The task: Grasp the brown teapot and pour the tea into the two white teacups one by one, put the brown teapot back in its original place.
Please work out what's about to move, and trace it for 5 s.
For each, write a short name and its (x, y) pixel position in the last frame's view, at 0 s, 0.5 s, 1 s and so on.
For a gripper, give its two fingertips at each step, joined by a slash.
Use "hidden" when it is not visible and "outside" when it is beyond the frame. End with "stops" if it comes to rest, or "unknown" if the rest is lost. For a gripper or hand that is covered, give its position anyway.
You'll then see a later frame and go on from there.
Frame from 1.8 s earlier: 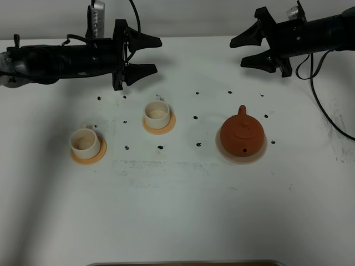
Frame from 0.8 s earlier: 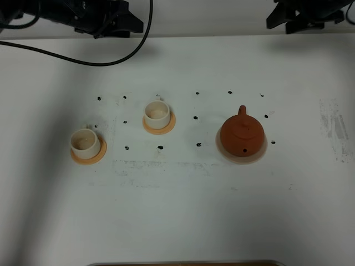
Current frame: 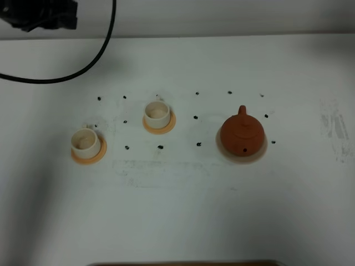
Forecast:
left gripper: (77, 8)/(75, 24) (6, 78)/(11, 90) outside outside outside outside outside outside outside outside outside
right gripper: outside (314, 4)/(345, 15) (276, 43)/(305, 60) (263, 47)/(291, 64) (251, 53)/(278, 70) (236, 66)/(262, 82) (235, 67)/(261, 83) (224, 76)/(248, 89) (213, 86)/(235, 96) (207, 92)/(227, 100) (213, 95)/(233, 105)

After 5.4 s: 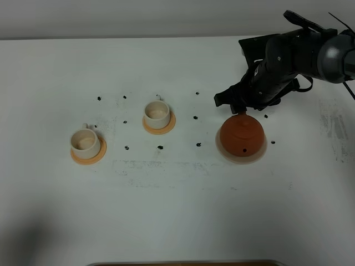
brown teapot: (242, 134) (242, 133) (242, 132) (243, 131) (243, 131) (243, 131) (245, 130) (247, 130) stops
right gripper: (216, 100)/(236, 111) (224, 98)/(243, 110) (228, 98)/(248, 109) (231, 99)/(251, 108) (233, 96)/(253, 103) (240, 99)/(261, 106) (245, 103)/(265, 111) (246, 106)/(267, 115) (247, 107)/(267, 117) (254, 100)/(274, 110) (263, 93)/(284, 101)

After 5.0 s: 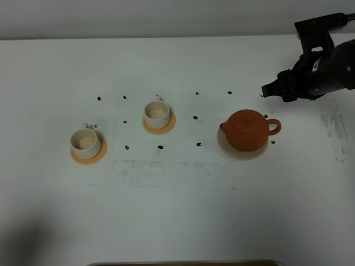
right gripper: (263, 91)/(285, 100) (260, 108)/(281, 118) (262, 114)/(281, 125) (264, 116)/(283, 128) (262, 118)/(280, 131) (265, 118)/(283, 130) (271, 118)/(289, 128) (285, 120)/(306, 130) (281, 134)/(302, 143) (277, 146)/(297, 154) (273, 154)/(293, 160)

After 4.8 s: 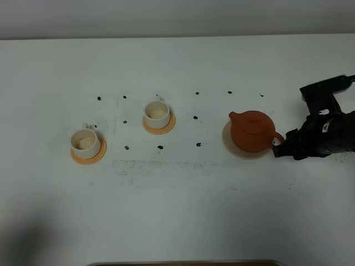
right gripper: (275, 151)/(296, 158) (270, 156)/(291, 162) (265, 161)/(286, 165) (262, 163)/(283, 167) (270, 158)/(291, 164) (273, 135)/(294, 145) (267, 112)/(287, 125) (267, 112)/(285, 126) (260, 120)/(279, 136) (249, 131)/(270, 146) (240, 135)/(264, 147)

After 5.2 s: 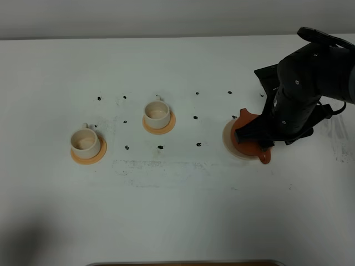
right gripper: (237, 136)/(262, 148) (236, 135)/(263, 148) (237, 134)/(264, 148) (238, 133)/(265, 148) (238, 134)/(264, 149) (238, 136)/(263, 151) (241, 136)/(265, 152) (241, 137)/(263, 152) (237, 140)/(257, 155) (240, 139)/(260, 156) (242, 141)/(265, 159)

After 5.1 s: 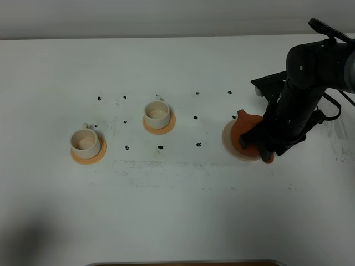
brown teapot: (253, 136) (255, 135) (254, 127) (241, 112) (221, 96) (205, 90) (192, 106) (193, 110) (191, 110) (190, 109) (188, 108)
right gripper: (242, 142)/(266, 160) (245, 141)/(271, 153) (245, 133)/(270, 142) (236, 133)/(257, 128) (224, 137)/(237, 113) (209, 129)/(222, 104) (200, 141)/(210, 112) (203, 146)/(211, 112) (205, 147)/(210, 112) (207, 147)/(209, 110) (209, 146)/(209, 107)

